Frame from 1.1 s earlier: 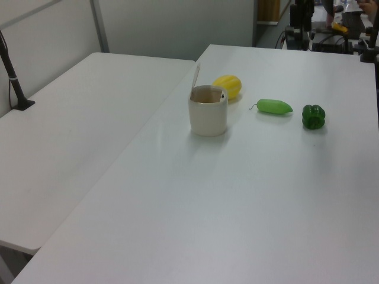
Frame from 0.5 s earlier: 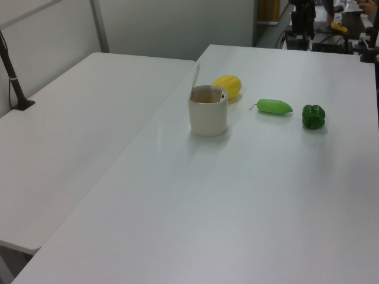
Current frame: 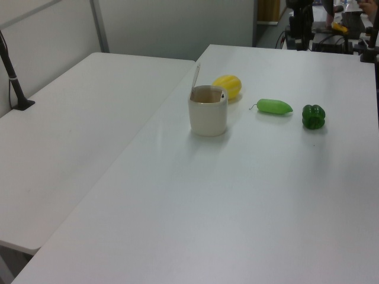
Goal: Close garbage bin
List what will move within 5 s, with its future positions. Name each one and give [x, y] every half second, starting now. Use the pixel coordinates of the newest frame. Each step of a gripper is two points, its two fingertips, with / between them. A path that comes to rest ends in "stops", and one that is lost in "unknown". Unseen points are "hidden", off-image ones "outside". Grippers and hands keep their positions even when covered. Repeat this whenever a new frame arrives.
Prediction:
white garbage bin lid: [195, 80] [195, 80] [195, 80] [195, 80] [196, 80] [197, 81] [203, 88] [208, 94] stops
gripper: [308, 41]/[301, 51] [281, 47]/[280, 48] [243, 31]/[243, 31] [213, 32]/[213, 32] [191, 51]/[190, 51] [195, 67]/[195, 67] [208, 84]/[208, 84] [213, 94]/[213, 95] [212, 91]/[212, 91] [251, 70]/[246, 75] [289, 45]/[278, 56]

